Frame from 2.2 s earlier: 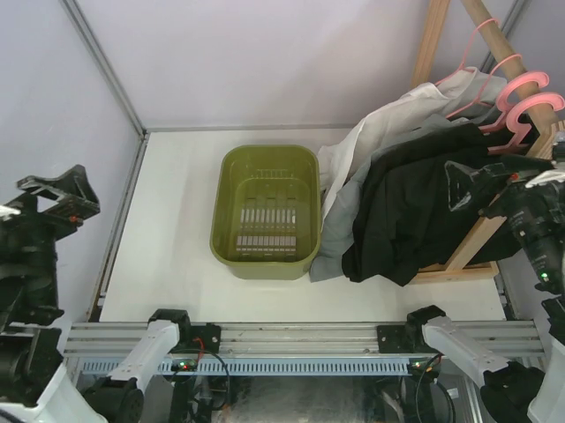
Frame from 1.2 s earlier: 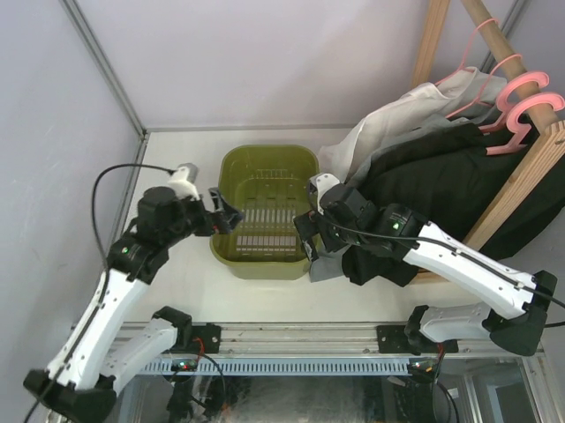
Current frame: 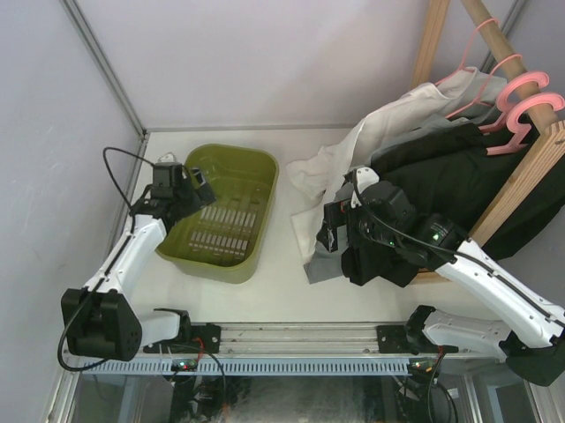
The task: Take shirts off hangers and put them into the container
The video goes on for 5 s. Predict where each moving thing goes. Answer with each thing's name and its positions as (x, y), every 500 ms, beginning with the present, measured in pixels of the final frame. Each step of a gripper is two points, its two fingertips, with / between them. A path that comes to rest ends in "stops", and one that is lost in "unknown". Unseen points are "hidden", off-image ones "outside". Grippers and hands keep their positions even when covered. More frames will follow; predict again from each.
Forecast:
green plastic basket: (219, 213) (215, 212) (210, 210) stops
black buttoned shirt: (448, 208) (454, 209) (459, 209) (461, 211) (451, 215) (452, 210) (452, 210) (452, 210) (451, 207) (445, 189) (445, 189)
thick pink hanger: (516, 143) (518, 143) (520, 143) (520, 142) (516, 139) (516, 140) (516, 140) (517, 139) (516, 134) (504, 115) (504, 115)
wooden clothes rack: (484, 145) (484, 145) (484, 145) (484, 145) (484, 145) (484, 145) (484, 145) (485, 145) (484, 142) (477, 128) (477, 128)
black shirt: (424, 192) (424, 192) (424, 192) (424, 192) (424, 192) (424, 192) (424, 192) (424, 192) (423, 190) (420, 176) (420, 176)
grey shirt: (393, 179) (393, 179) (393, 179) (393, 179) (393, 179) (393, 179) (393, 179) (393, 179) (392, 177) (389, 167) (389, 167)
white shirt: (373, 151) (373, 151) (373, 151) (373, 151) (373, 151) (373, 151) (373, 151) (373, 151) (373, 149) (372, 139) (372, 139)
thick pink hanger: (503, 121) (503, 121) (503, 121) (503, 121) (503, 121) (503, 121) (503, 121) (504, 120) (503, 116) (493, 97) (493, 97)
thin pink hanger: (478, 100) (478, 100) (478, 100) (478, 100) (478, 100) (478, 100) (478, 100) (479, 99) (478, 95) (471, 79) (471, 79)
thin pink hanger: (461, 68) (461, 68) (461, 68) (461, 68) (461, 68) (461, 68) (461, 68) (461, 67) (461, 64) (454, 49) (454, 49)
robot's left gripper: (190, 209)/(216, 196) (214, 167)/(239, 158) (187, 167)/(212, 154) (205, 159)/(232, 149) (245, 170)/(271, 167) (263, 174)/(289, 178) (291, 185)/(316, 197) (305, 188)/(330, 203) (306, 188)/(330, 203) (311, 189)/(336, 204) (355, 167)/(377, 189)
robot's right gripper: (319, 236)/(350, 225) (322, 237)/(353, 226) (344, 254)/(377, 245) (355, 273)/(378, 258) (364, 301)/(369, 274) (380, 308)/(398, 286) (405, 267)/(443, 278) (430, 240)/(464, 264) (445, 224)/(475, 251) (441, 208)/(472, 230) (434, 217)/(465, 239)

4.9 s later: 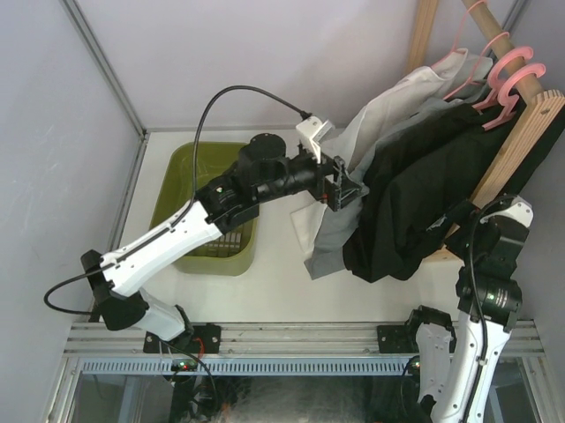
black buttoned shirt: (445, 189) (445, 188) (447, 187) (449, 186) (446, 183) (434, 163) (431, 157) (417, 171) (390, 187) (344, 207) (281, 231)
thick pink hanger: (504, 115) (504, 115) (504, 115) (505, 116) (496, 112) (470, 78) (464, 68) (442, 95) (400, 118) (336, 135) (262, 167)
black shirt: (420, 176) (420, 176) (420, 176) (420, 176) (419, 174) (412, 160) (412, 155) (415, 150) (418, 145) (416, 142) (411, 142)
grey shirt: (389, 167) (389, 167) (389, 167) (389, 167) (389, 167) (375, 161) (371, 158) (371, 155) (369, 154) (370, 149) (380, 141)
white shirt: (372, 139) (372, 139) (372, 139) (372, 139) (372, 139) (364, 137) (361, 136) stops
thick pink hanger: (493, 97) (493, 97) (493, 97) (493, 97) (489, 96) (466, 70) (462, 60) (465, 58) stops
thin pink hanger: (471, 79) (471, 79) (471, 79) (471, 79) (471, 79) (458, 63) (454, 57) stops
robot's left gripper: (345, 169)/(368, 190) (400, 174)/(415, 195) (416, 182)/(422, 188) (431, 175)/(431, 175) (423, 166)/(423, 166) (395, 122)/(395, 122) (399, 116)/(399, 116) (386, 117)/(386, 118) (340, 165)/(340, 165) (267, 200)/(267, 200) (199, 224)/(199, 224)
robot's right gripper: (435, 215)/(466, 237) (426, 224)/(457, 245) (420, 228)/(450, 248) (418, 228)/(450, 247) (419, 228)/(452, 247) (420, 229)/(453, 248) (420, 230)/(452, 248) (419, 230)/(451, 248) (407, 220)/(440, 227) (396, 205)/(421, 208) (372, 224)/(397, 226)

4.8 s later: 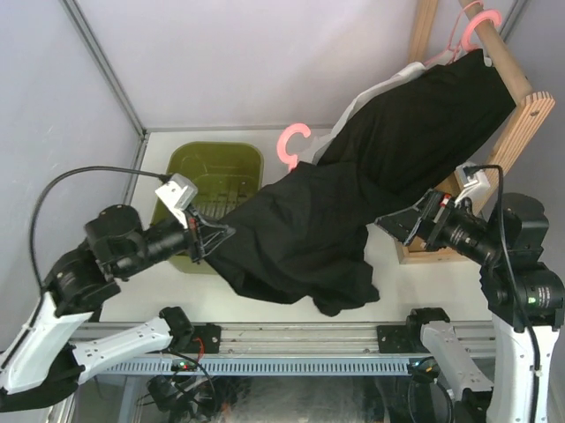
black buttoned shirt: (305, 234) (229, 224) (220, 226) (230, 231) (252, 232) (270, 232) (278, 235) (286, 242) (301, 238) (321, 233) (344, 229)
thick pink hanger: (295, 173) (190, 155) (180, 157) (196, 165) (235, 159) (255, 157) (294, 167) (317, 170) (325, 168) (341, 167) (361, 166)
grey shirt: (380, 141) hidden hidden hidden (402, 128) (397, 129) stops
white shirt: (361, 132) (363, 131) (366, 127) (371, 123) stops
robot's left gripper: (232, 226)/(232, 226) (130, 227)/(130, 227) (107, 234)/(107, 234) (134, 232)/(135, 232) (202, 215)/(202, 215) (235, 196)/(235, 196) (276, 210)/(276, 210) (291, 223)/(291, 223) (267, 216)/(290, 235) (242, 210)/(265, 221) (272, 248)/(290, 257)
robot's right gripper: (378, 218)/(401, 220) (353, 232)/(381, 232) (319, 211)/(346, 209) (340, 163)/(360, 162) (365, 157)/(393, 153) (320, 162)/(349, 159) (287, 190)/(312, 195) (290, 188)/(307, 193) (320, 189)/(324, 189) (364, 174)/(367, 170) (380, 190)/(384, 187)

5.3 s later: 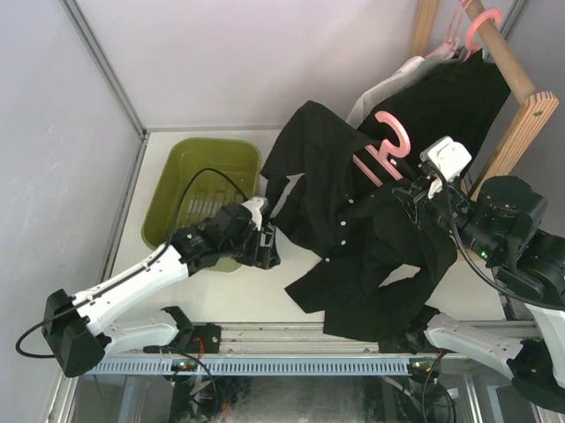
green plastic basket: (203, 204) (184, 184) stops
black buttoned shirt: (359, 226) (355, 244) (343, 267) (332, 263) (330, 264) (326, 264) (318, 264) (302, 263) (295, 263) (293, 263) (290, 264)
thick pink hanger: (375, 165) (350, 186) (311, 229) (286, 221) (284, 223) (277, 225) (262, 226) (244, 226) (236, 227) (230, 228) (226, 229)
robot's left gripper: (257, 255)/(278, 260) (219, 226)/(241, 223) (203, 198)/(223, 199) (271, 214)/(281, 224) (279, 205)/(290, 209) (290, 211)/(299, 214) (269, 210)/(270, 210) (249, 212)/(251, 213) (243, 212)/(245, 212) (238, 212)/(241, 213) (233, 214)/(236, 214)
robot's right gripper: (395, 186)/(399, 183) (370, 206)/(373, 202) (338, 240)/(339, 236) (308, 231)/(310, 228) (307, 238)/(309, 235) (309, 243)/(310, 240) (311, 243)/(321, 228) (311, 236)/(319, 226) (318, 233)/(319, 232) (338, 218)/(339, 217) (322, 211)/(339, 202)

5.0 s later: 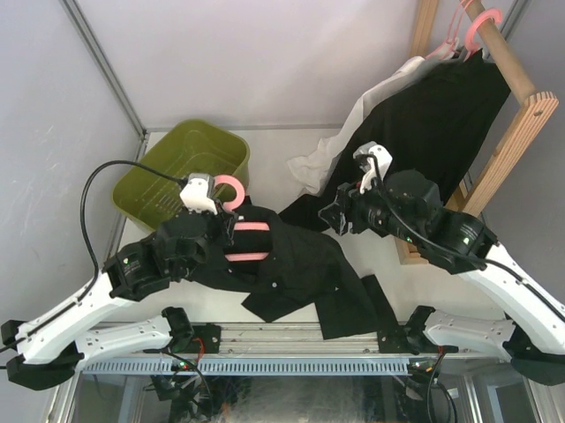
black buttoned shirt: (290, 264) (291, 264) (298, 263) (297, 263) (296, 263) (295, 263) (290, 265) (276, 272) (280, 280) stops
thick pink hanger: (225, 229) (234, 225) (238, 226) (247, 231) (255, 236) (250, 237) (237, 238) (238, 241) (257, 259) (262, 262) (277, 251)
robot's left gripper: (233, 214)/(235, 214) (238, 206)/(241, 206) (241, 208)/(244, 208) (251, 217)/(253, 218) (258, 224)/(259, 225) (251, 222)/(252, 223) (242, 222)/(243, 223) (245, 229)/(245, 229) (265, 252)/(266, 252) (271, 258)/(271, 259) (242, 225)/(262, 256)
robot's right gripper: (320, 212)/(337, 203) (277, 229)/(301, 223) (316, 211)/(318, 211) (334, 203)/(336, 203) (347, 202)/(349, 202) (348, 200)/(351, 199) (356, 206)/(370, 200) (349, 221)/(363, 204) (321, 243)/(325, 215) (310, 269)/(309, 255) (316, 261)/(316, 259)

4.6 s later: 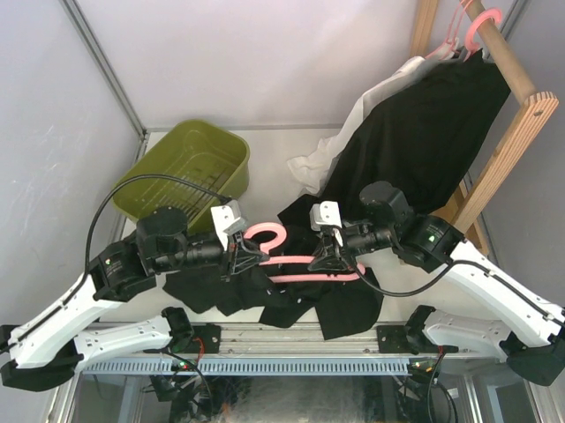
black buttoned shirt: (280, 281) (281, 276) (280, 271) (280, 268) (287, 272) (291, 275) (289, 277) (287, 278) (289, 278) (285, 268) (226, 193)
thick pink hanger: (262, 261) (282, 248) (296, 238) (309, 233) (325, 247) (340, 247) (353, 221) (364, 199) (360, 196) (373, 188) (367, 189)
robot's left gripper: (269, 255)/(269, 256) (231, 223)/(254, 252) (246, 230)/(251, 234) (220, 219)/(220, 219) (232, 217)/(260, 231) (222, 215)/(250, 225) (233, 219)/(264, 231) (260, 257)/(288, 268) (271, 271)/(297, 282) (276, 269)/(276, 269) (189, 153)/(189, 153)
robot's right gripper: (309, 263)/(308, 262) (322, 260)/(323, 258) (333, 256)/(333, 254) (349, 244)/(350, 242) (372, 254)/(373, 252) (378, 274)/(379, 273) (409, 245)/(411, 244) (394, 226)/(395, 225) (388, 225)/(389, 224) (399, 218)/(401, 217) (392, 218)/(394, 218)

